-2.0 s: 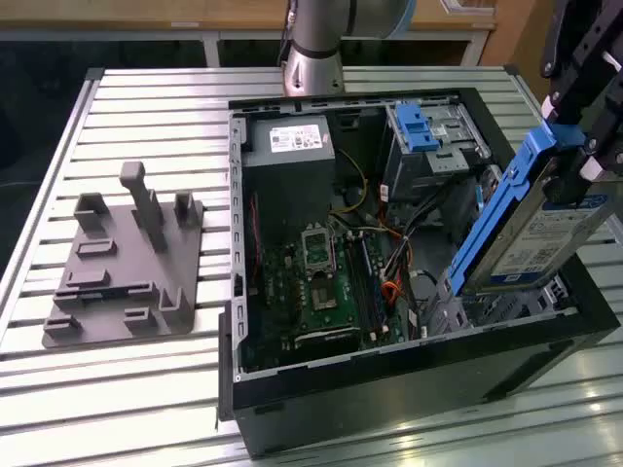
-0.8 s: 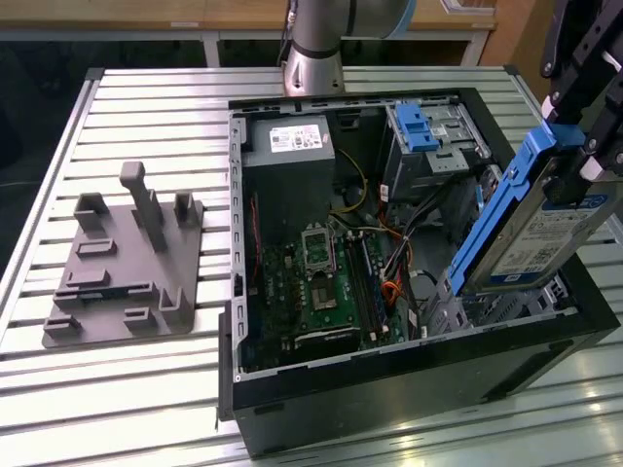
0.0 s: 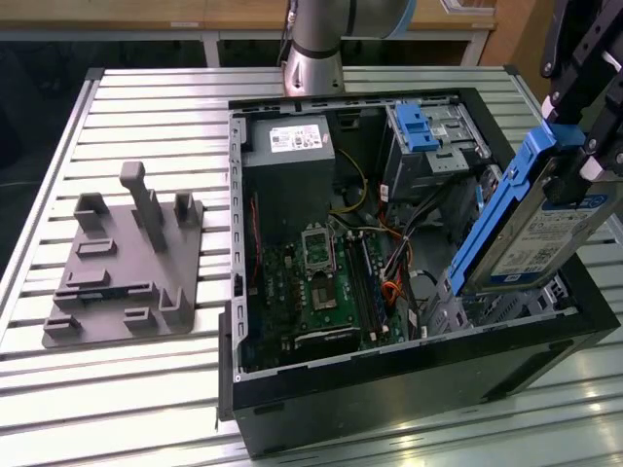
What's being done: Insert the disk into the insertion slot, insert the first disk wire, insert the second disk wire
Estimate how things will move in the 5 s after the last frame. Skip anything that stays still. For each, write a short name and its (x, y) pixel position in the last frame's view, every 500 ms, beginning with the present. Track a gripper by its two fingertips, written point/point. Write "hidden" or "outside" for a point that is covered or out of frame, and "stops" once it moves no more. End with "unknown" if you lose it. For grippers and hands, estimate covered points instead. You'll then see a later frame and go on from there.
hard disk in blue caddy: (541, 218) (539, 213) (537, 208) (535, 202) (536, 202) (539, 202) (542, 202) (543, 202) (545, 202) (547, 202) (552, 201)
gripper: (531, 147)/(550, 170) (530, 146)/(549, 169) (527, 141)/(545, 164) (524, 137)/(542, 161) (524, 137)/(542, 161) (524, 138)/(543, 162) (529, 138)/(549, 161) (531, 137)/(551, 161) (531, 137)/(551, 161) (536, 137)/(556, 160) (542, 134)/(561, 157)

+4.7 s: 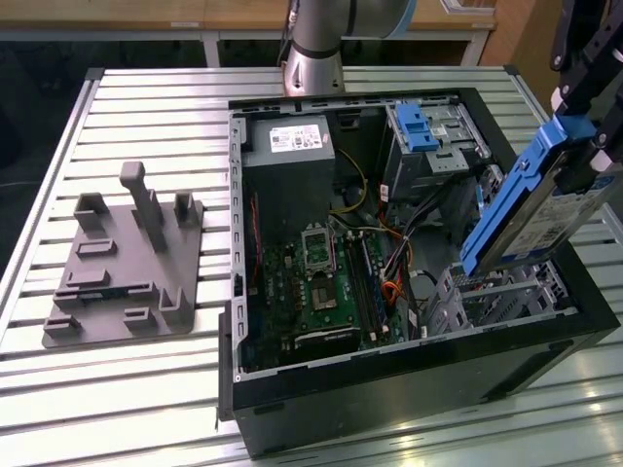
hard disk in blue caddy: (550, 201) (553, 201) (552, 199) (546, 196) (543, 199) (541, 202) (539, 205) (537, 208) (535, 210) (534, 213) (533, 215)
gripper: (539, 136)/(559, 159) (545, 134)/(564, 157) (540, 132)/(560, 154) (535, 132)/(554, 154) (533, 136)/(552, 157) (531, 140)/(550, 161) (529, 144)/(548, 165) (528, 147)/(546, 168) (527, 150)/(545, 171) (526, 153)/(544, 174) (525, 156)/(542, 177)

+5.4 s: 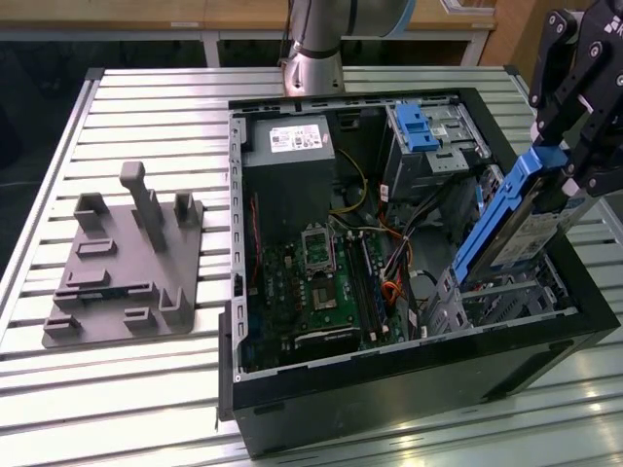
hard disk in blue caddy: (531, 217) (530, 219) (528, 222) (526, 226) (523, 230) (520, 235) (517, 239) (508, 253) (490, 280) (470, 307) (470, 307)
gripper: (524, 158)/(542, 178) (524, 160)/(542, 181) (524, 162)/(541, 183) (522, 166)/(539, 187) (520, 170)/(537, 191) (517, 176)/(533, 196) (513, 182)/(530, 202) (510, 188)/(526, 209) (506, 183)/(531, 214) stops

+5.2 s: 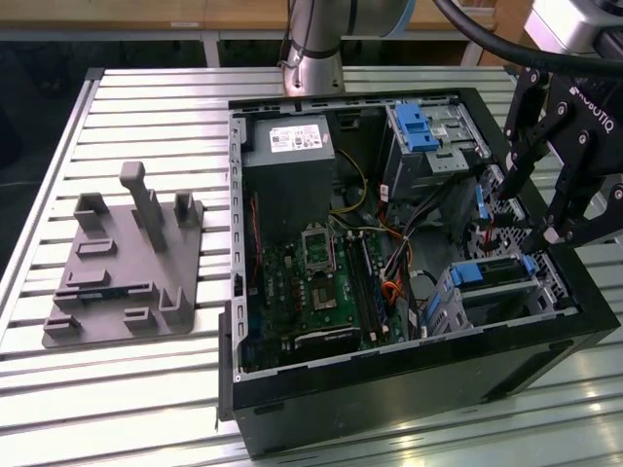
gripper: (505, 181)/(533, 215) (505, 181)/(533, 215) (500, 176)/(527, 210) (497, 173)/(524, 205) (503, 182)/(532, 211) (509, 190)/(541, 217) (515, 197)/(549, 221) (517, 199)/(543, 219) (516, 198)/(538, 214) stops

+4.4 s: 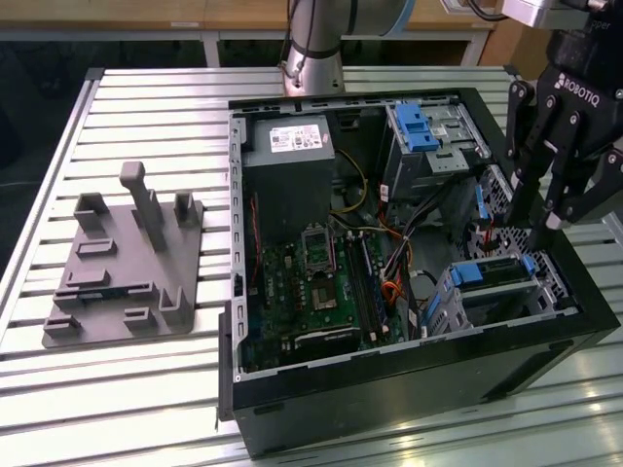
gripper: (518, 199)/(539, 215) (518, 199)/(539, 216) (510, 190)/(530, 206) (502, 182)/(520, 196) (499, 179)/(516, 193) (507, 179)/(524, 193) (505, 184)/(521, 198) (501, 185)/(516, 198) (501, 185)/(516, 198) (502, 190)/(517, 202) (502, 190)/(518, 202)

